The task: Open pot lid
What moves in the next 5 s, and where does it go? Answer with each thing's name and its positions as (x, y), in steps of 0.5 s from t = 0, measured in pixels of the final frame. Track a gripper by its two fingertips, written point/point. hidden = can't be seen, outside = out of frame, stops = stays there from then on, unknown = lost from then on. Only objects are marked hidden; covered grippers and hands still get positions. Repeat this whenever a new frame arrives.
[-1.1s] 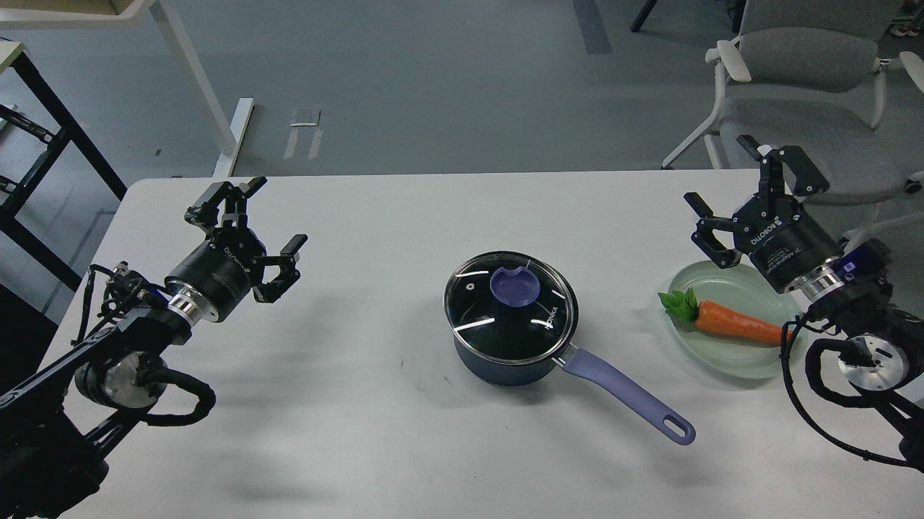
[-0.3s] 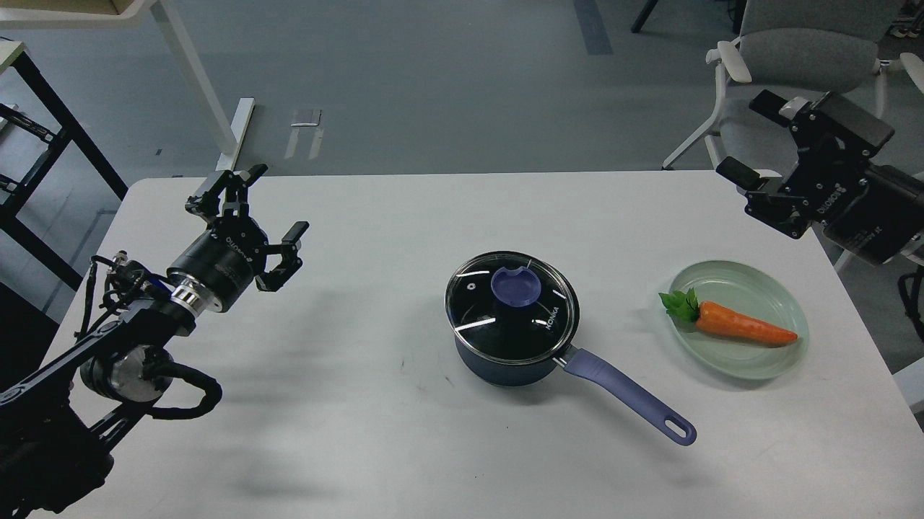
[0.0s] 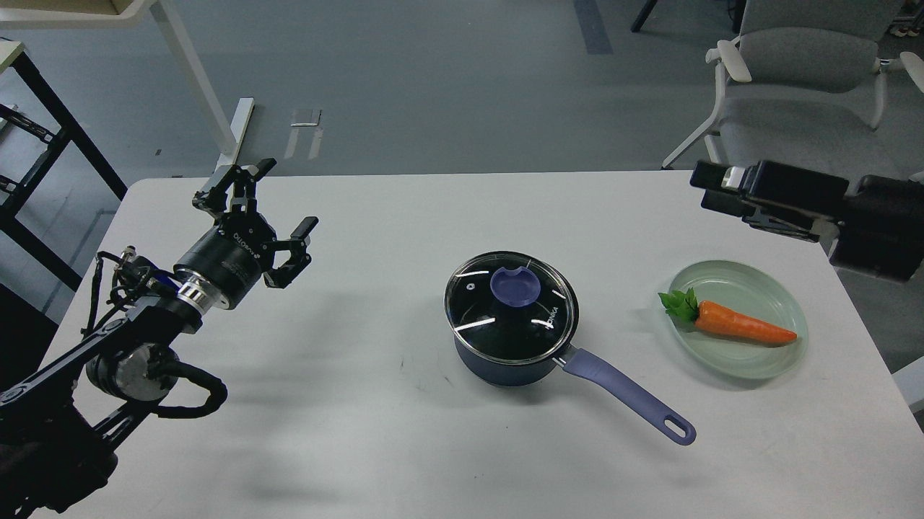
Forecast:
robot's left gripper: (272, 160)/(312, 214) (273, 157)/(313, 211) (268, 152)/(309, 207) (269, 153)/(310, 208) (265, 150)/(307, 205) (265, 149)/(307, 204) (271, 146)/(305, 203) (418, 163)/(401, 186) (514, 297)/(490, 239) (537, 320)/(517, 261) (531, 326)/(510, 270)
robot's right gripper: (683, 192)/(698, 206) (661, 404)/(690, 359) (628, 412)/(650, 359) (619, 431)/(636, 380) (614, 417)/(628, 380) (615, 406)/(623, 385) stops

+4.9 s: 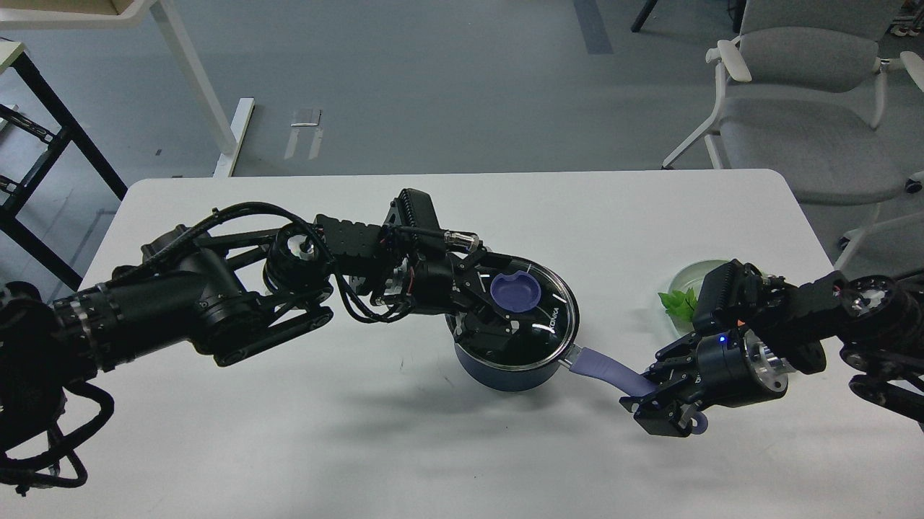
glass lid with purple knob: (513, 311) (517, 308) (521, 305) (452, 272) (316, 307) (265, 328) (252, 346) (256, 353) stops
robot's left gripper: (532, 324)/(510, 268) (533, 322)/(518, 283) (538, 301)/(530, 282) (459, 268)/(451, 247) (315, 300)/(304, 283) (267, 328)/(254, 311) (264, 346)/(245, 321) (264, 359)/(234, 319) (263, 219)/(232, 232) (198, 71)/(227, 135) (226, 99)/(255, 164)
robot's right gripper: (618, 407)/(624, 390) (618, 408)/(625, 390) (620, 408)/(626, 391) (620, 407)/(627, 390) (620, 407)/(627, 389) (620, 407)/(627, 389) (620, 408)/(627, 390) (620, 408)/(627, 390) (620, 409)/(628, 389) (625, 420)/(646, 369) (632, 357)/(660, 317)

